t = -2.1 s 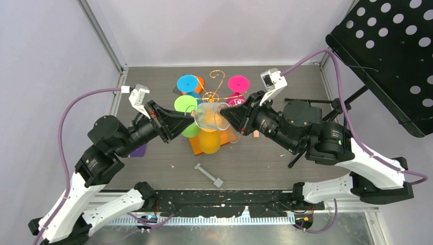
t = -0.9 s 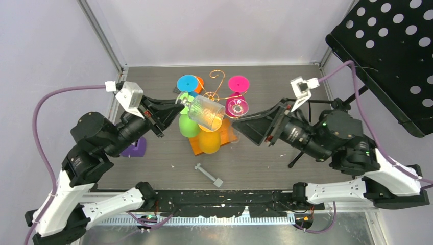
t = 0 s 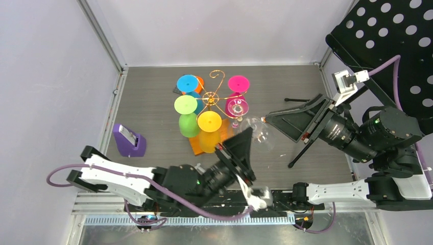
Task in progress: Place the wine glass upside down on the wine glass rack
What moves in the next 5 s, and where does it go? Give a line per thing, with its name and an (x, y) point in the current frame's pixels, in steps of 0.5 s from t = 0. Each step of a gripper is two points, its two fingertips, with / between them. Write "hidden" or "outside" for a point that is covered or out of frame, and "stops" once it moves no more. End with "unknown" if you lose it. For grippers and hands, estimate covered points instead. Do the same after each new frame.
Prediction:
clear wine glass: (257, 133) (254, 125) (254, 125) (258, 129) (258, 129) (275, 108) (254, 74) (233, 59) (221, 62) (213, 65) (212, 72)
robot's left gripper: (251, 130)/(251, 131) (250, 124)/(250, 124) (250, 126)/(251, 126) (259, 133)/(259, 133) (259, 134)/(259, 134) (251, 121)/(257, 134) (170, 85)/(197, 105) (155, 96)/(176, 111) (150, 103)/(168, 116) (155, 106)/(172, 119) (157, 108)/(174, 121)
robot's right gripper: (261, 116)/(265, 113) (268, 122)/(271, 119) (263, 125)/(267, 122) (258, 128)/(261, 125) (259, 127)/(259, 127) (272, 110)/(273, 110) (268, 58)/(269, 58) (228, 52)/(228, 53) (215, 52)/(215, 52) (210, 57)/(211, 57) (208, 67)/(208, 67)

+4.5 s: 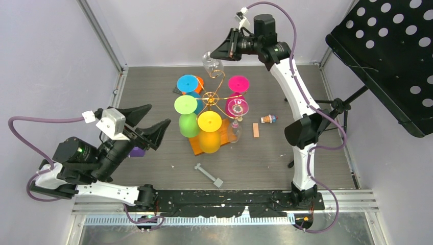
clear wine glass: (213, 65) (212, 71) (211, 76) (212, 75) hidden (212, 76) hidden hidden hidden hidden hidden
robot's left gripper: (154, 106)/(172, 119) (157, 108)/(174, 121) (157, 109)/(175, 122) (153, 100)/(174, 112) (192, 95)/(211, 108) (192, 95)/(211, 104) (205, 97)/(219, 103) (208, 94)/(218, 98) (208, 94)/(216, 97) (211, 97)/(214, 98) (212, 95)/(213, 95)
robot's right gripper: (211, 57)/(211, 57) (208, 67)/(208, 67) (207, 69)/(208, 69) (208, 69)/(208, 69) (209, 70)/(210, 70) (210, 70)/(210, 71) (210, 71)/(211, 71) (211, 72)/(211, 72) (211, 72)/(212, 72) (212, 72)/(212, 73) (213, 75)/(214, 75)

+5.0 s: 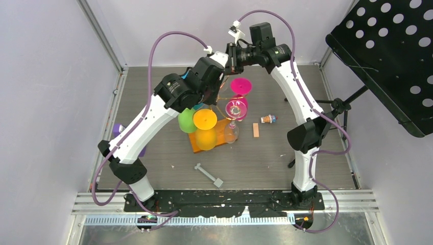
robot's right gripper: (213, 75)/(214, 75) (217, 77)/(217, 77) (222, 72)/(222, 72) (225, 68)/(225, 68) (224, 66)/(224, 66) (220, 65)/(220, 66) (217, 68)/(217, 68) (218, 70)/(218, 70) (224, 68)/(224, 68) stops

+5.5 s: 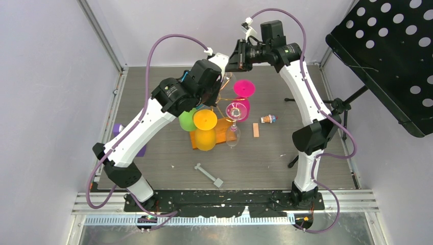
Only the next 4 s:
robot's left gripper: (214, 95)/(215, 96) (214, 95)/(215, 96) (214, 95)/(215, 96) (214, 95)/(215, 96) (213, 96)/(215, 97) (211, 94)/(217, 97) (206, 87)/(217, 92) (151, 92)/(178, 98) (144, 134)/(165, 135)
robot's right gripper: (221, 71)/(222, 71) (220, 71)/(224, 73) (219, 69)/(226, 71) (223, 68)/(232, 68) (231, 63)/(241, 63) (235, 57)/(247, 57) (240, 57)/(254, 57) (272, 84)/(292, 83) (274, 126)/(293, 126)

